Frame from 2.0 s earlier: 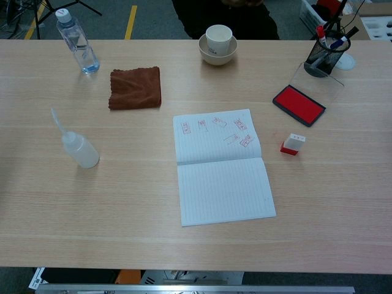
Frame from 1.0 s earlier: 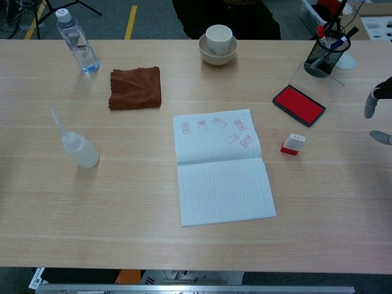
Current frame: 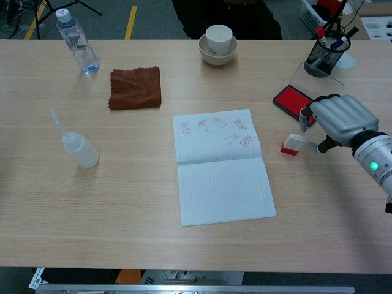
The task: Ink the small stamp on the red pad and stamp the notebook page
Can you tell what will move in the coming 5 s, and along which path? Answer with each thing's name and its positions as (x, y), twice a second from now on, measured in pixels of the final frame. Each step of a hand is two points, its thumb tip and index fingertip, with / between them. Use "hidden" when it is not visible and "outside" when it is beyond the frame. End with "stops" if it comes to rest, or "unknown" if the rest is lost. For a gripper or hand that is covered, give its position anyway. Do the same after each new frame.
small white and red stamp: (293, 145) (292, 144) (292, 143) (292, 143) (291, 141) (290, 140) (290, 140) (311, 113) (325, 98) (310, 101) (305, 103)
five-fingered robot hand: (308, 145)/(304, 131) (305, 144)/(301, 130) (302, 144)/(299, 131) (298, 145)/(294, 132) (293, 143)/(291, 132) (291, 142)/(288, 131) (292, 142)/(288, 131) (312, 113)/(309, 104) (324, 99)/(322, 89) (309, 102)/(306, 93) (304, 105)/(302, 96)

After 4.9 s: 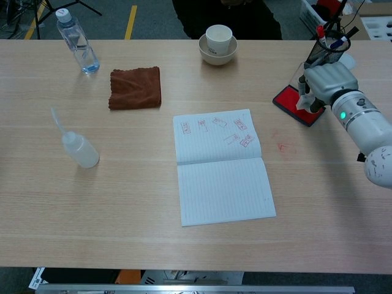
small white and red stamp: (305, 103) (305, 103) (304, 103) (304, 104) (304, 104) (300, 104) (282, 104) (254, 119) (230, 127) (223, 126) (220, 126)
five-fingered robot hand: (304, 105)/(302, 96) (304, 105)/(302, 96) (303, 106)/(301, 96) (303, 106)/(300, 96) (302, 106)/(300, 96) (299, 106)/(297, 96) (283, 106)/(279, 96) (255, 121)/(250, 112) (232, 128)/(226, 120) (225, 127)/(219, 119) (221, 127)/(215, 120)

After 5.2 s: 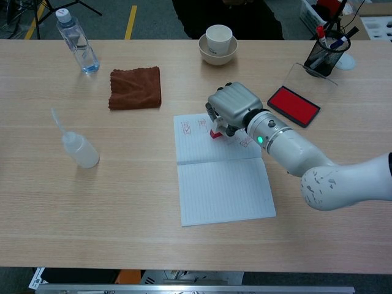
small white and red stamp: (218, 127) (217, 127) (217, 127) (223, 118) (233, 104) (271, 108) (281, 123) (278, 126) stops
five-fingered robot hand: (219, 129)/(213, 121) (218, 129)/(212, 122) (218, 129)/(212, 122) (224, 121)/(218, 113) (234, 108)/(229, 99) (271, 111)/(266, 103) (281, 125)/(276, 116) (280, 128)/(275, 119) (282, 129)/(273, 116) (303, 109)/(293, 92) outside

